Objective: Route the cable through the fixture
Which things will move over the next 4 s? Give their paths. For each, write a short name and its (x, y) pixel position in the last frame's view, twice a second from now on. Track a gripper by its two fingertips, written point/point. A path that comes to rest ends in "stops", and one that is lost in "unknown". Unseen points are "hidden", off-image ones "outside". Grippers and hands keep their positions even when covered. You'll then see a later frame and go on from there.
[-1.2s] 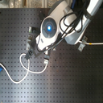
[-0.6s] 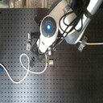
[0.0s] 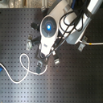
robot's right gripper: (50, 39)/(51, 38) (50, 39)/(51, 38) (50, 40)/(51, 39) (49, 41)/(50, 40) (50, 41)/(50, 40) (50, 42)/(50, 41) (50, 42)/(51, 41) (47, 39)/(47, 38) (47, 40)/(48, 39)

